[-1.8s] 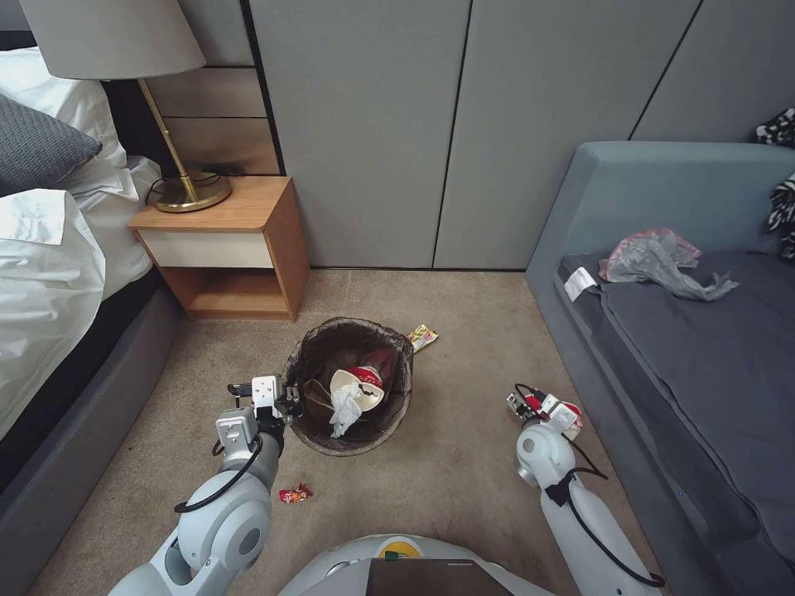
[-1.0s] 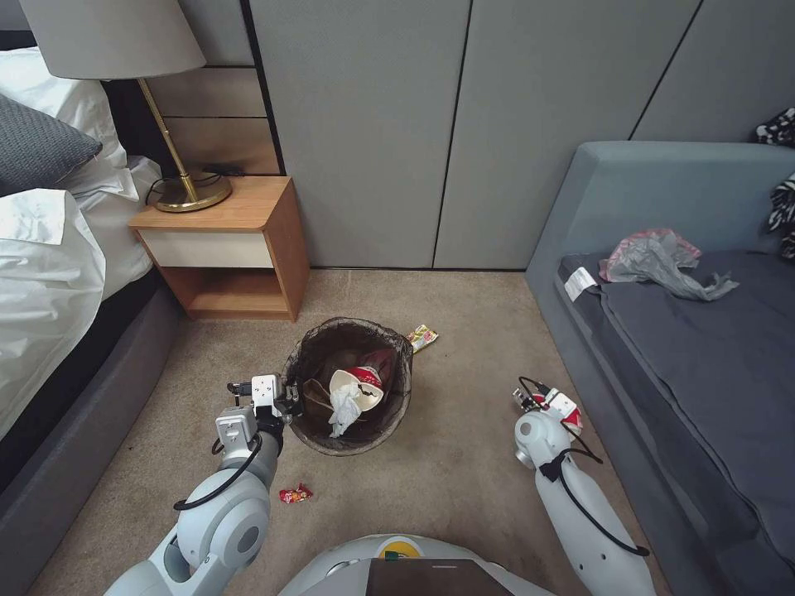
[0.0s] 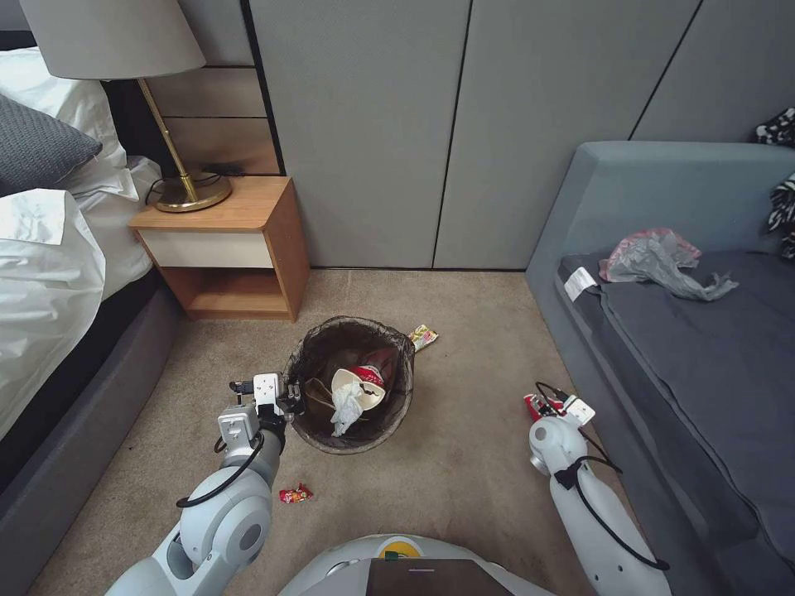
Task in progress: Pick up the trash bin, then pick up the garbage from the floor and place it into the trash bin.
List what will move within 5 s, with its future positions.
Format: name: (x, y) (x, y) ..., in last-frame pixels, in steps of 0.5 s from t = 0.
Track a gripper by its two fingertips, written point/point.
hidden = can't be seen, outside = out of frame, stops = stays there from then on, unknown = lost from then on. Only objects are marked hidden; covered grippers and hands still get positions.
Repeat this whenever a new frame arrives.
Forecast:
crushed red paper cup: (551, 411) (551, 411) (550, 411) (549, 410) (547, 408) (548, 399) (557, 352) (541, 284) (474, 247) (403, 279) (362, 331)
robot's right gripper: (578, 429)/(543, 398) (572, 432)/(538, 401) (575, 438)/(542, 408) (567, 427)/(549, 411) (561, 416)/(560, 416) (560, 414)/(560, 414) (571, 360)/(570, 360) (562, 289)/(562, 289) (485, 256)/(484, 256) (416, 290)/(416, 290) (379, 341)/(379, 341)

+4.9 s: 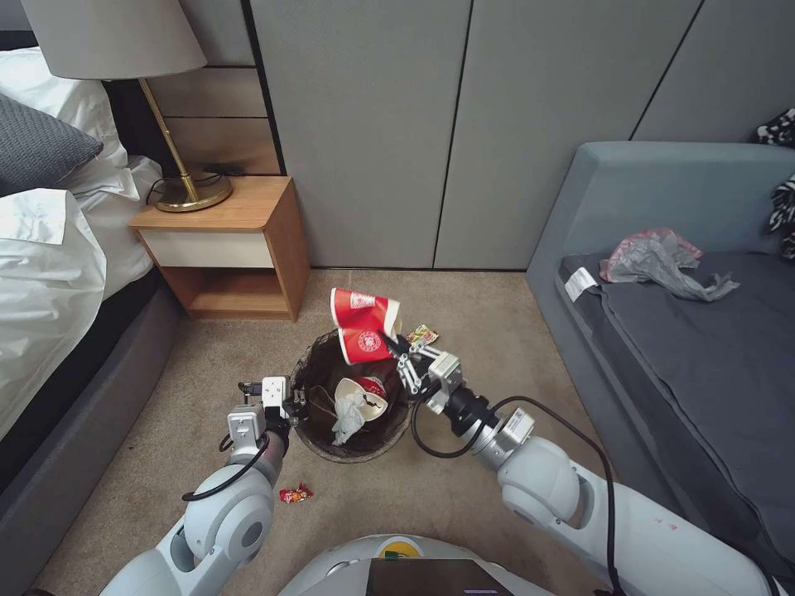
dark lined trash bin: (354, 394) (354, 391) (354, 387) (354, 386) (353, 384) (347, 382) stops
crushed red paper cup: (364, 327) (355, 350) (350, 371) (350, 389) (343, 392) (338, 390) stops
yellow foil snack wrapper: (416, 343) (416, 343) (416, 343) (416, 343) (416, 343) (416, 343) (416, 348) (416, 356) (416, 365) (420, 412) (422, 443)
robot's left gripper: (304, 377)/(305, 377) (304, 374)/(304, 374) (303, 372)/(304, 372) (303, 371)/(304, 371) (304, 370)/(304, 370) (303, 370)/(304, 370) (295, 368)/(295, 368) stops
robot's right gripper: (385, 329)/(385, 329) (369, 365)/(369, 366) (362, 373)/(361, 373) (370, 365)/(354, 380) (384, 356)/(349, 390) (389, 346)/(350, 381) (533, 279)/(481, 280) (567, 325)/(513, 321) (563, 325)/(509, 322) stops

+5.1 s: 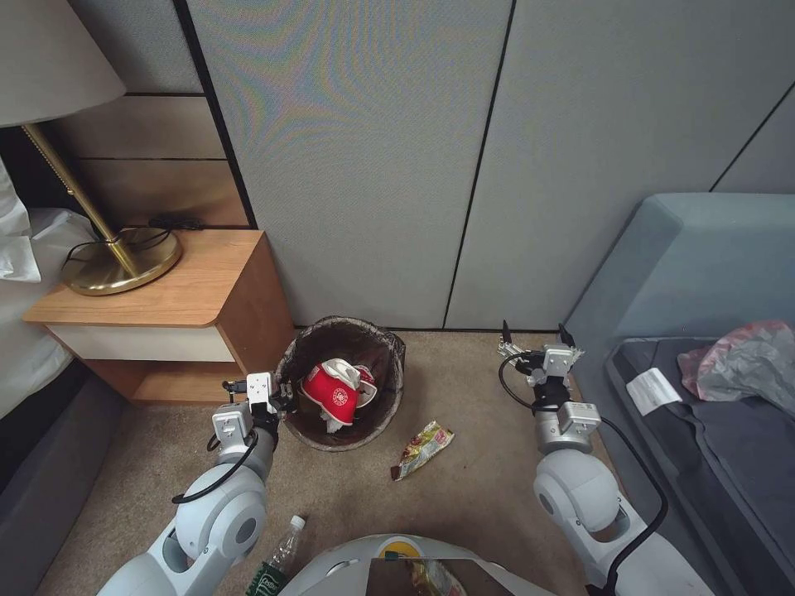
robot's right gripper: (560, 324)/(506, 320) (560, 324)/(506, 320) (560, 324)/(506, 320) (560, 324)/(506, 320) (560, 324)/(506, 320) (559, 323)/(506, 319) (560, 319)/(506, 316) (524, 329)/(476, 325) (505, 338)/(460, 337) (455, 400)/(415, 403) (455, 410)/(414, 413)

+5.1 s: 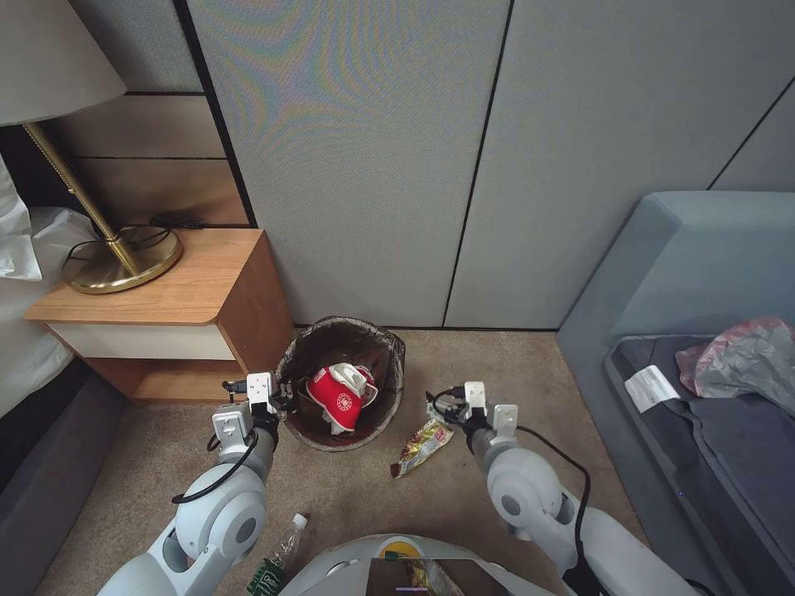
yellow foil snack wrapper: (422, 448) (422, 448) (422, 448) (422, 448) (422, 448) (422, 448) (422, 448) (422, 448) (422, 443) (422, 437) (421, 431)
robot's right gripper: (462, 400)/(421, 401) (473, 392)/(432, 390) (475, 397)/(433, 397) (470, 415)/(429, 416) (462, 426)/(422, 428) (435, 435)/(397, 437) (425, 444)/(387, 445) (428, 448)/(390, 449) (426, 454)/(394, 454) (416, 454)/(406, 454) (412, 455)/(412, 455)

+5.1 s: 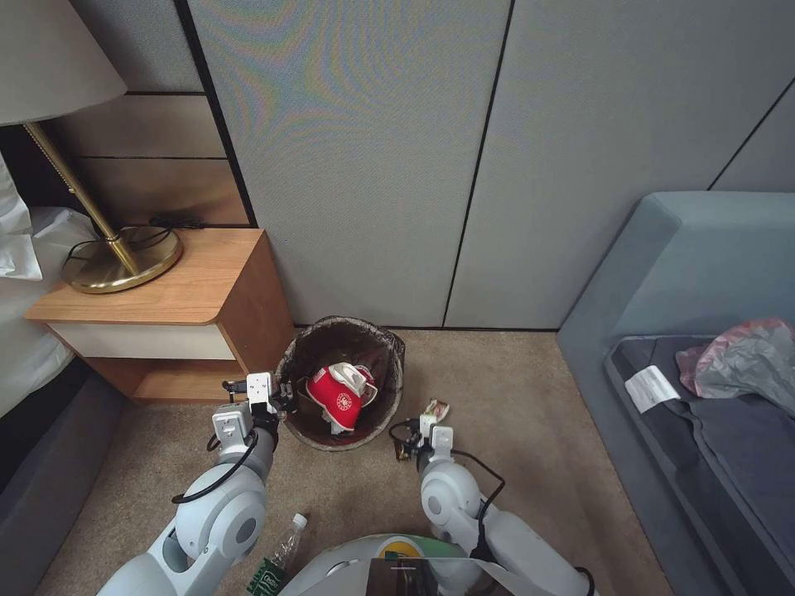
yellow foil snack wrapper: (421, 430) (460, 357) (484, 291) (429, 287) (377, 326) (349, 366) (349, 373) (352, 380) (352, 388) (352, 386) (359, 402)
robot's left gripper: (290, 370)/(290, 370) (290, 370)/(291, 370) (290, 370)/(290, 370) (290, 370)/(290, 370) (290, 370)/(290, 370) (290, 370)/(290, 370) (290, 370)/(290, 370) (290, 370)/(290, 370) (290, 370)/(290, 370) (290, 370)/(290, 370) (301, 382)/(301, 382)
robot's right gripper: (411, 454)/(411, 454) (449, 370)/(448, 370) (480, 291)/(480, 291) (424, 286)/(424, 286) (367, 337)/(366, 337) (338, 376)/(337, 377) (340, 379)/(335, 384) (367, 355)/(340, 374) (410, 314)/(367, 334) (490, 271)/(441, 279) (567, 317)/(512, 312)

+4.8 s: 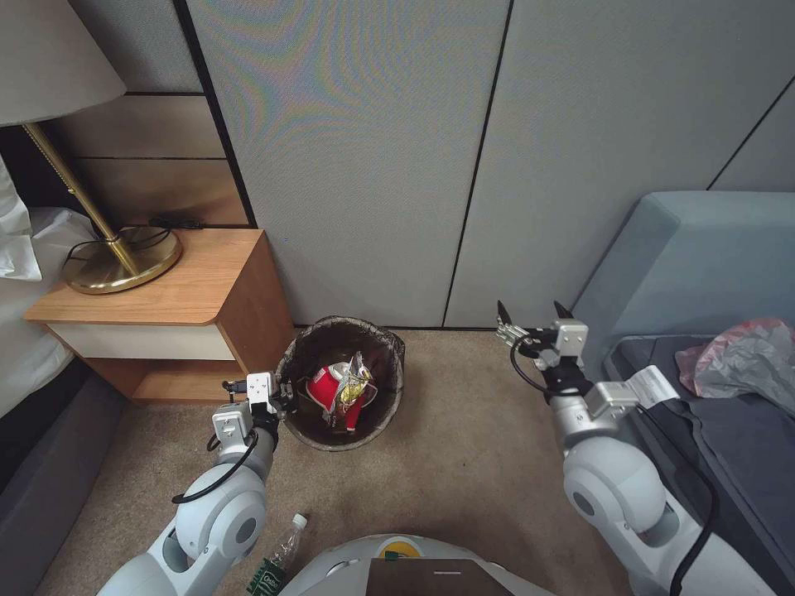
dark lined trash bin: (340, 382) (353, 401) (353, 400) (350, 403) (349, 407) stops
yellow foil snack wrapper: (352, 385) (370, 428) (370, 426) (368, 429) (367, 433) (366, 433) (365, 430) stops
robot's left gripper: (290, 370)/(291, 370) (302, 383)/(302, 383) (301, 382)/(301, 382) (300, 382)/(301, 382) (298, 388)/(298, 388) stops
robot's right gripper: (557, 304)/(503, 303) (566, 318)/(512, 311) (562, 319)/(509, 312) (561, 320)/(507, 313) (552, 325)/(499, 318) (546, 326)/(494, 319) (541, 327)/(490, 320) (537, 327)/(487, 320) (533, 328)/(482, 322) (527, 330)/(477, 324) (523, 332)/(474, 325)

